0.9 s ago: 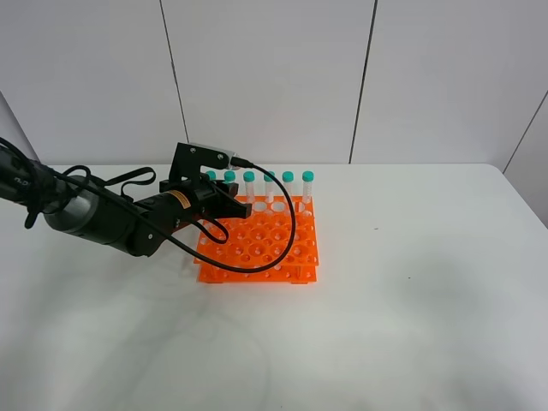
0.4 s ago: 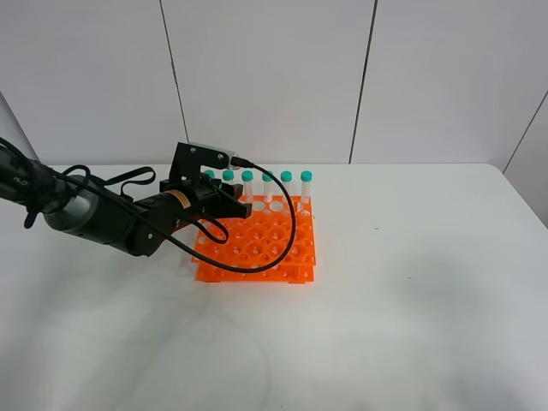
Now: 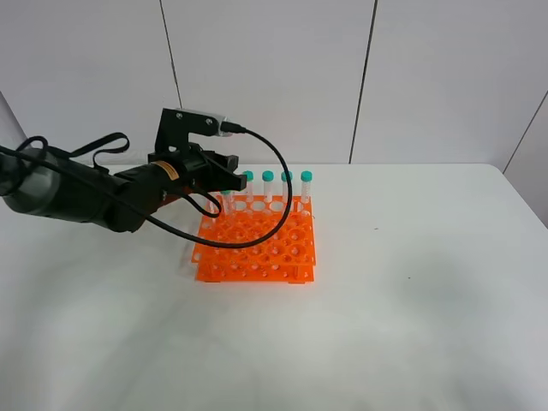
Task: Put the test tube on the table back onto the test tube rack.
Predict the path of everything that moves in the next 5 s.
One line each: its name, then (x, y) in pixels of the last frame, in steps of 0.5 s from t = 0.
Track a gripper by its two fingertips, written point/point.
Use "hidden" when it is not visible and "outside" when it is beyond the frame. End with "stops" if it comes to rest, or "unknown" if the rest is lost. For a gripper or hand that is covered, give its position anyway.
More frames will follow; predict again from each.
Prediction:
black robot gripper: (245, 182)/(237, 162) (199, 203)/(197, 183) (153, 225)/(158, 203) (104, 254)/(116, 228) (54, 295)/(72, 258) outside outside outside outside outside outside

